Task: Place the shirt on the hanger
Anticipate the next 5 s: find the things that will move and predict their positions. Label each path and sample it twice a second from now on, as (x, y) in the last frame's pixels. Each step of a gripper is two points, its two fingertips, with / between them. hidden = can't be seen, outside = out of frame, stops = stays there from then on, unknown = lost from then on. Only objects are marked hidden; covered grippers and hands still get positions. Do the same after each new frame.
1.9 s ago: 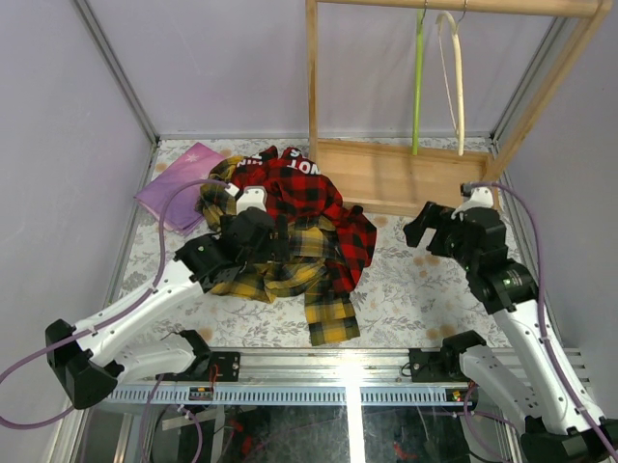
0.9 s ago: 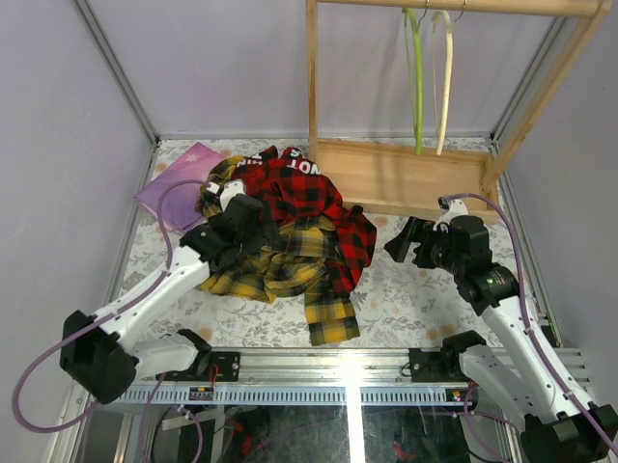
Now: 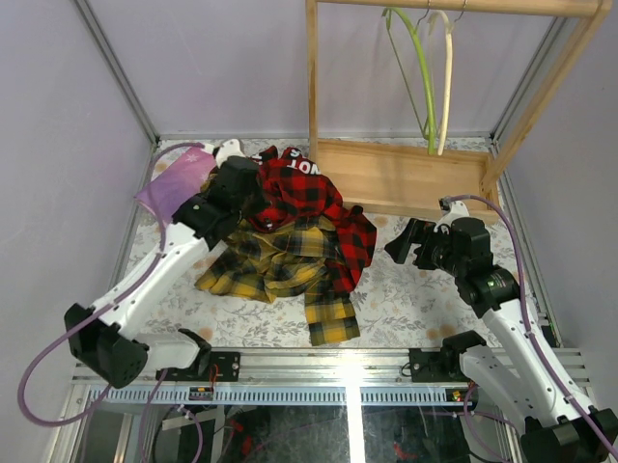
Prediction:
yellow plaid shirt: (272, 251) (272, 251) (272, 251) (272, 251) (272, 251) (267, 250) (260, 250) (257, 255) stops
red plaid shirt: (311, 206) (311, 206) (311, 206) (311, 206) (311, 206) (308, 209) (303, 213) (297, 214) (301, 213) (326, 208) (360, 205)
robot's left gripper: (262, 195)/(263, 194) (238, 232)/(270, 220) (243, 242)/(272, 226) (244, 231)/(267, 213) (243, 238)/(258, 225) (244, 219)/(244, 219) (195, 217)/(196, 217) (180, 236)/(180, 236) stops
robot's right gripper: (386, 247)/(414, 250) (386, 249)/(414, 254) (386, 252)/(414, 256) (385, 258)/(411, 263) (384, 258)/(411, 264) (385, 259)/(412, 264) (349, 257)/(377, 253) (270, 223)/(300, 216) (255, 215)/(278, 207) (307, 190)/(307, 190) (412, 153)/(412, 153)

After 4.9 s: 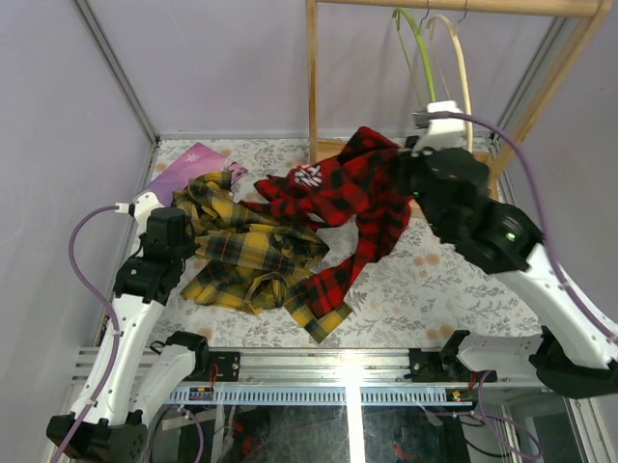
yellow plaid shirt: (257, 255) (257, 255) (257, 255) (257, 255) (257, 255) (258, 255) (259, 255) (263, 256) (276, 266) (292, 283) (295, 292)
red plaid shirt: (348, 203) (440, 223) (532, 243) (461, 220) (475, 229) (501, 241) (516, 269) (508, 274) stops
robot's left gripper: (182, 239)/(183, 239) (184, 240)/(184, 240) (189, 238)/(190, 238) (189, 238)/(190, 238) (191, 238)/(191, 238) (196, 239)/(196, 239) (201, 240)/(201, 239) (209, 219)/(209, 219) (260, 209)/(261, 209) (363, 270)/(378, 277) (285, 221)/(319, 221)
robot's right gripper: (397, 155)/(397, 155) (544, 141)/(544, 141) (584, 128)/(584, 128) (542, 129)/(542, 129) (579, 168)/(579, 168) outside (576, 182)/(592, 193) (522, 182)/(559, 206) (449, 221)/(479, 233) (434, 243)/(461, 254) (428, 242)/(454, 253)

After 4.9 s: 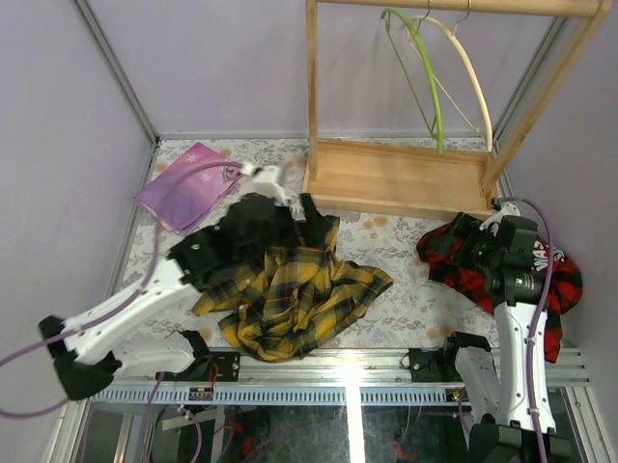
yellow plaid shirt: (295, 292) (295, 292) (299, 288) (304, 284) (303, 278) (301, 276) (301, 276) (301, 276) (301, 274) (300, 268) (301, 267)
robot's left gripper: (299, 222)/(333, 224) (272, 284)/(303, 285) (286, 325)/(294, 325) (311, 251)/(311, 251) (278, 204)/(297, 196) (235, 196)/(265, 183) (231, 264)/(257, 249) (256, 293)/(271, 277) (288, 267)/(289, 267) (299, 193)/(299, 193) (290, 189)/(290, 189)
robot's right gripper: (431, 241)/(456, 252) (398, 255)/(424, 261) (402, 252)/(428, 260) (402, 249)/(429, 254) (398, 251)/(424, 254) (399, 252)/(426, 256) (395, 249)/(421, 254) (389, 245)/(412, 251) (391, 245)/(415, 250) (390, 244)/(413, 246) (351, 236)/(377, 228)

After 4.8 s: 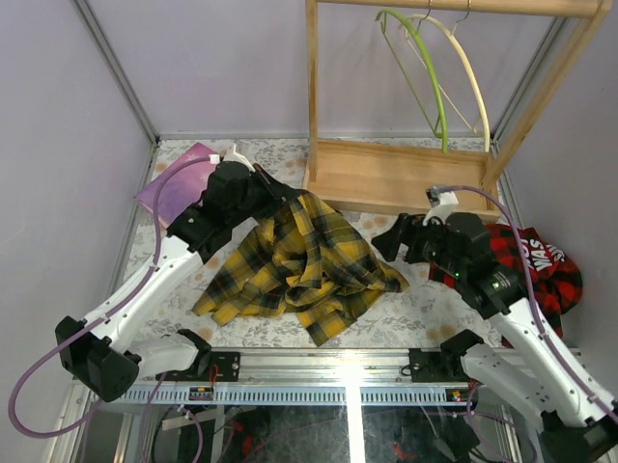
yellow plaid shirt: (302, 267) (299, 265) (299, 265) (300, 269) (306, 267) (309, 266) (310, 263) (322, 241) (356, 198) (372, 174) (353, 221)
robot's left gripper: (295, 190)/(296, 190) (280, 186)/(280, 186) (270, 187)/(271, 187) (257, 220)/(285, 208) (262, 220)/(292, 231) (276, 235)/(294, 239) (284, 236)/(286, 236) (293, 142)/(293, 142) (313, 70)/(314, 70) (314, 61)/(315, 61) (317, 122)/(317, 122)
robot's right gripper: (373, 240)/(398, 237) (295, 262)/(320, 247) (302, 256)/(309, 253) (312, 238)/(312, 238) (343, 222)/(343, 222) (350, 224)/(350, 224) (351, 229)/(351, 229) (367, 175)/(367, 175) (433, 55)/(433, 55) (448, 38)/(448, 38) (390, 107)/(390, 107)

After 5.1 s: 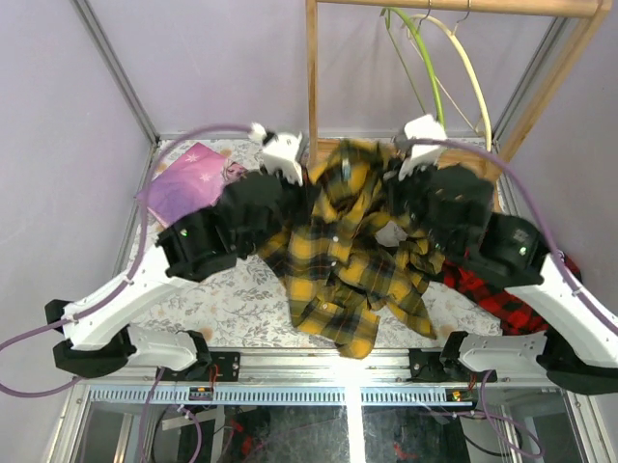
yellow plaid shirt: (348, 247) (353, 270) stops
green hanger: (420, 74) (420, 74) (420, 74) (420, 74) (420, 74) (420, 74) (420, 74) (419, 72) (418, 68) (426, 75) (414, 140)
robot's left gripper: (317, 182)/(318, 182) (294, 262)/(295, 262) (295, 247)/(301, 247) (273, 220)/(306, 221) (254, 236)/(290, 235) (243, 218)/(281, 221) (230, 233)/(267, 239) (236, 248)/(271, 254) (242, 247)/(277, 254) (235, 245)/(271, 250) (219, 242)/(256, 245)
robot's right gripper: (381, 169)/(381, 169) (376, 259)/(376, 259) (364, 250)/(378, 248) (372, 245)/(405, 240) (380, 237)/(416, 231) (395, 154)/(441, 145) (422, 94)/(464, 93) (413, 86)/(436, 84) (413, 82)/(416, 82) (423, 85)/(426, 84) (421, 164)/(424, 163)

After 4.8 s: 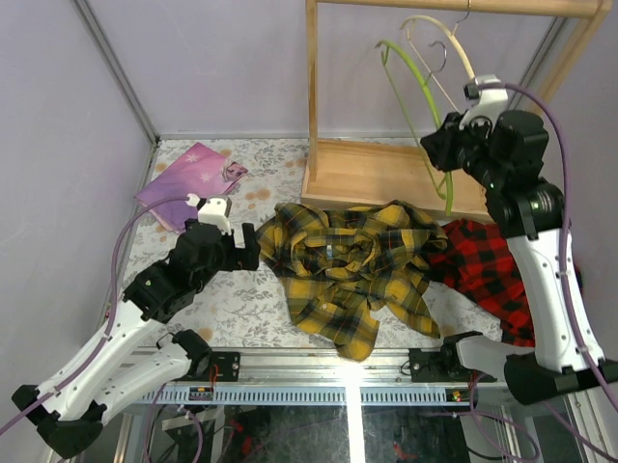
green hanger: (423, 118) (397, 184) (378, 216) (361, 238) (340, 251) (321, 271) (306, 286) (300, 288) (302, 283) (305, 285) (309, 288)
robot's left gripper: (223, 242)/(259, 246) (228, 233)/(263, 240) (254, 211)/(279, 242) (271, 209)/(291, 244) (272, 207)/(289, 248) (278, 227)/(287, 267) (280, 249)/(283, 267) (284, 263)/(284, 265) (285, 260)/(285, 262) (287, 262)/(287, 264) (285, 266)/(285, 268)
robot's right gripper: (423, 139)/(427, 138) (407, 203)/(410, 202) (395, 251)/(397, 250) (381, 253)/(382, 252) (353, 267)/(354, 265) (341, 289)/(342, 287) (336, 303)/(336, 300) (339, 297)/(339, 294) (346, 290)/(356, 264) (323, 287)/(329, 268) (324, 285)/(325, 278)

